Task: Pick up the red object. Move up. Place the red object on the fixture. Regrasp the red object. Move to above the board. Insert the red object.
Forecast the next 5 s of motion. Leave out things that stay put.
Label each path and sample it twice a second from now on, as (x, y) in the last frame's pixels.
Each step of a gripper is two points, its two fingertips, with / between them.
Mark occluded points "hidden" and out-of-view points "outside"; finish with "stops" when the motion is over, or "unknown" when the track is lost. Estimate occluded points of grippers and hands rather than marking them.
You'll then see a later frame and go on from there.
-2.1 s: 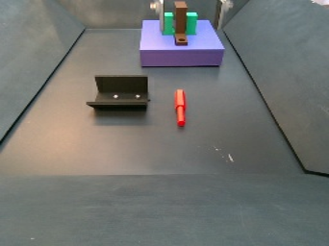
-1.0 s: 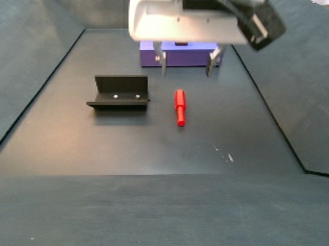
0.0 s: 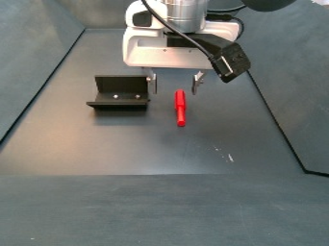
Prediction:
red peg: (180, 107) (180, 107) (180, 107) (181, 107) (183, 107) (183, 109) (182, 110) (183, 100) (172, 86) (152, 76) (133, 65)
gripper: (155, 90)/(190, 92) (158, 95)/(192, 97) (161, 98)/(195, 99) (162, 99)/(197, 100) (171, 99)/(187, 100) (173, 100)/(188, 100) (170, 101)/(186, 101) (172, 90)/(189, 91) (169, 83)/(186, 84) (149, 64)/(167, 66) (130, 51)/(148, 56)

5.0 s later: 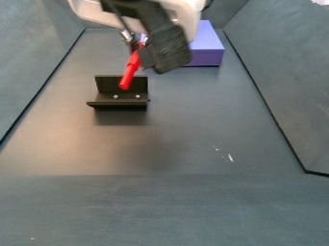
red peg: (133, 65) (126, 64) (128, 66) (131, 70) (127, 76) (120, 80) stops
gripper: (130, 51)/(148, 56) (122, 42)/(139, 47) (123, 45)/(140, 47) (123, 47)/(139, 47) (119, 56)/(135, 56) (113, 65)/(129, 64) (111, 67)/(127, 67) (111, 67)/(126, 67) (97, 56)/(132, 57) (74, 28)/(112, 30) (54, 36)/(94, 36)

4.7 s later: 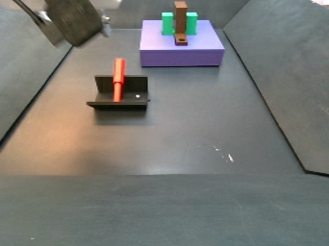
gripper: (66, 31)/(104, 32) (49, 39)/(89, 37) (39, 43)/(83, 37) (39, 40)/(85, 35) (47, 33)/(92, 34) (66, 35)/(111, 38) (72, 45)/(115, 47) (78, 53)/(118, 53) (87, 57)/(126, 57) (93, 68)/(131, 68) (98, 73)/(134, 73)

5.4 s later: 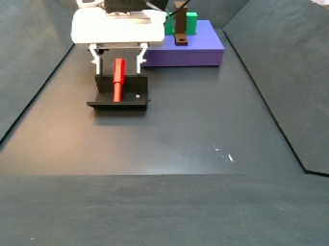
red peg: (119, 79) (120, 79) (120, 77) (119, 77) (118, 78) (106, 20) hidden hidden hidden hidden hidden
gripper: (100, 75)/(136, 74) (109, 79)/(132, 78) (111, 77)/(127, 76) (109, 78)/(125, 78) (109, 77)/(126, 77) (93, 10)/(115, 10) outside outside outside outside outside

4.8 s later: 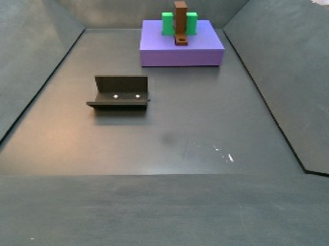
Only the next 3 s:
red peg: hidden hidden (176, 10) (182, 18) (180, 25) (179, 31) (179, 32)
gripper: outside outside (166, 7)/(181, 7) (174, 15)/(188, 15) (172, 22)/(186, 21) (171, 31)/(185, 30) (173, 30)/(187, 30)

